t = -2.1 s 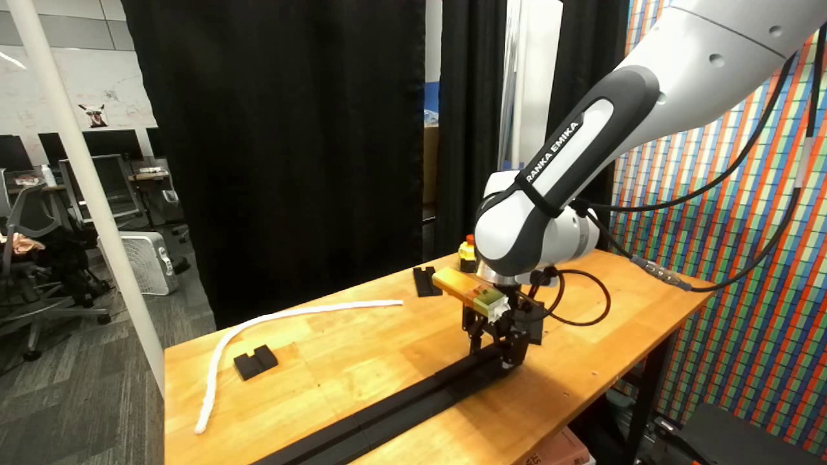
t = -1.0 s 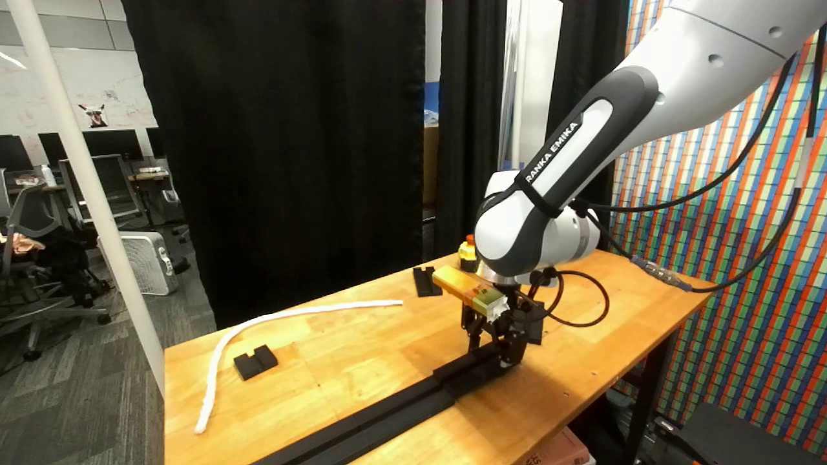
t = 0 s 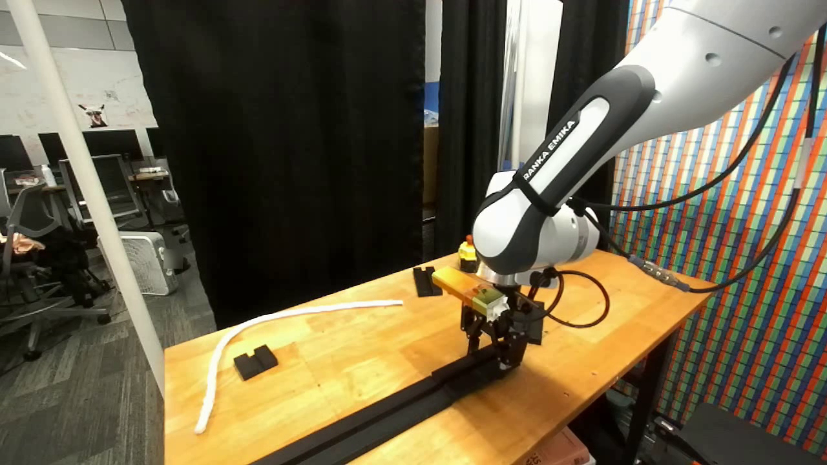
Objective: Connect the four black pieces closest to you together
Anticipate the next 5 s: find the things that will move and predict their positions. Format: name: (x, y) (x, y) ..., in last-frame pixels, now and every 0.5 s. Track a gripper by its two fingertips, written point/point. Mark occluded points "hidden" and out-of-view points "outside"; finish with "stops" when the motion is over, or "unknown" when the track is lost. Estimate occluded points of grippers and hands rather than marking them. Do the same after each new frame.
gripper: (498, 376)/(473, 357) (497, 378)/(473, 359) (495, 378)/(471, 359) (493, 378)/(469, 359) (492, 379)/(468, 360) (493, 380)/(468, 361) (492, 379)/(468, 360) (491, 380)/(463, 357) (497, 352)/(461, 328) (545, 301)/(502, 286) (564, 296)/(520, 285)

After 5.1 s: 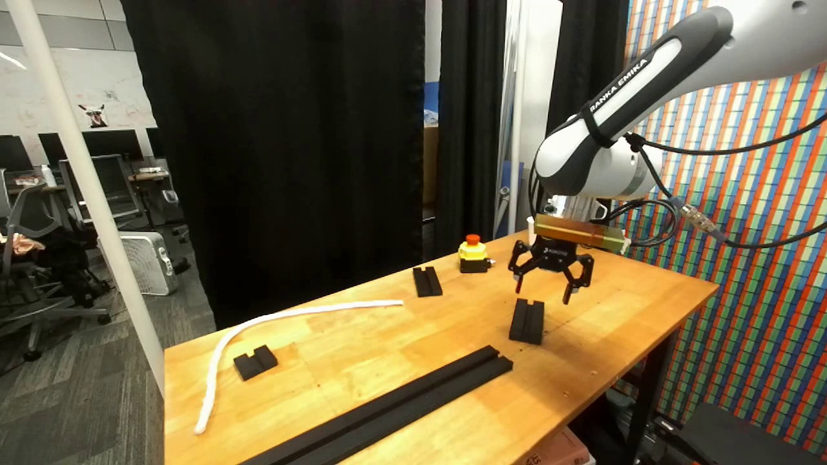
black grooved track piece: (527, 322) (527, 322) (527, 322) (527, 322) (526, 322) (522, 323) (516, 329) (521, 332) (525, 335) stops
gripper: (564, 301)/(520, 291) (559, 318)/(518, 314) (554, 322)/(513, 318) (550, 323)/(509, 319) (542, 326)/(511, 322) (540, 328)/(509, 322) (529, 337)/(499, 327) (532, 340)/(504, 328) (538, 344)/(510, 331) stops

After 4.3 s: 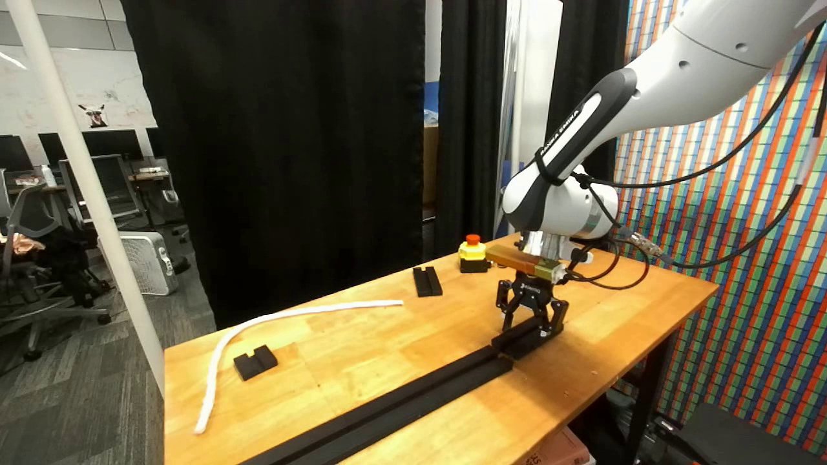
black grooved track piece: (527, 337) (525, 339) (523, 341) (522, 343) (519, 344) (519, 345) (520, 346) (519, 347) stops
gripper: (537, 346)/(509, 332) (536, 348)/(508, 335) (537, 349)/(509, 335) (529, 351)/(502, 336) (525, 352)/(498, 336) (525, 353)/(498, 337) (527, 357)/(500, 341) (525, 358)/(499, 341) stops

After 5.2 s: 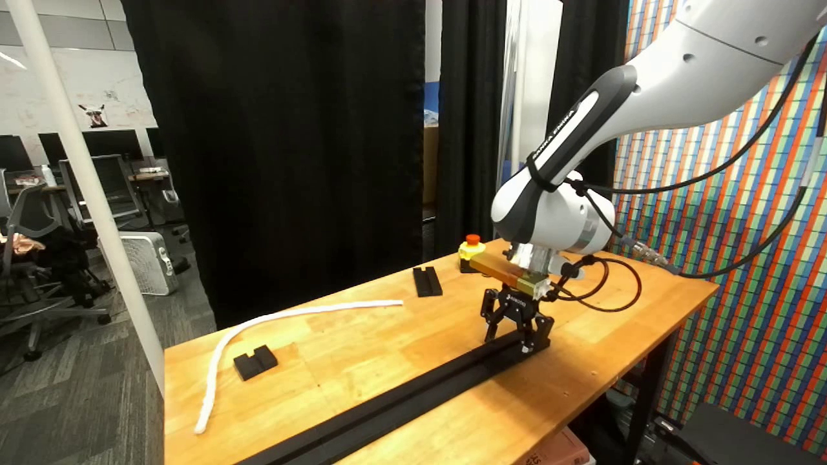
black grooved track piece: (463, 376) (461, 377) (459, 377) (455, 375) (451, 373) (449, 373) (446, 372) stops
black grooved track piece: (395, 409) (393, 410) (392, 411) (387, 409) (384, 409) (382, 409) (379, 409) stops
black grooved track piece: (309, 452) (306, 453) (304, 455) (300, 456) (296, 457) (294, 458) (291, 458) (288, 456) stops
gripper: (518, 361)/(491, 343) (515, 361)/(488, 343) (514, 360)/(487, 343) (511, 357)/(485, 341) (510, 355)/(483, 339) (508, 354)/(481, 338) (506, 354)/(480, 337) (504, 353)/(478, 337) (502, 353)/(477, 337) (510, 361)/(476, 341) (512, 359)/(476, 340)

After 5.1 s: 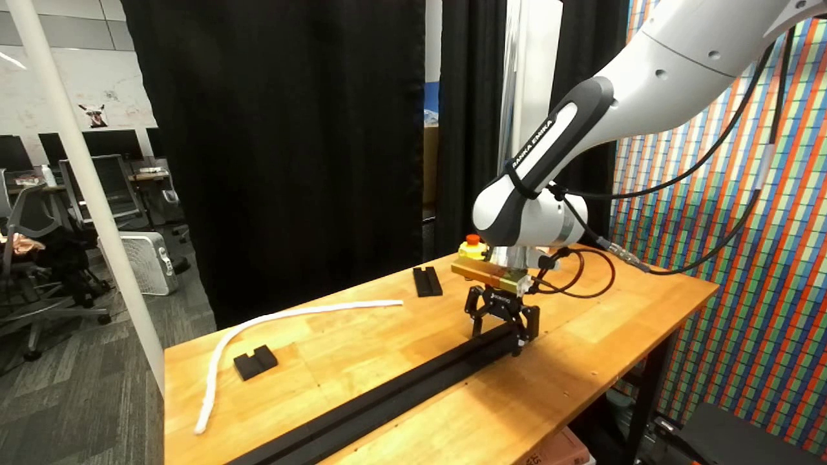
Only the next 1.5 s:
gripper: (515, 355)/(478, 338) (532, 301)/(487, 292) (591, 257)/(538, 255) (706, 214)/(652, 220)

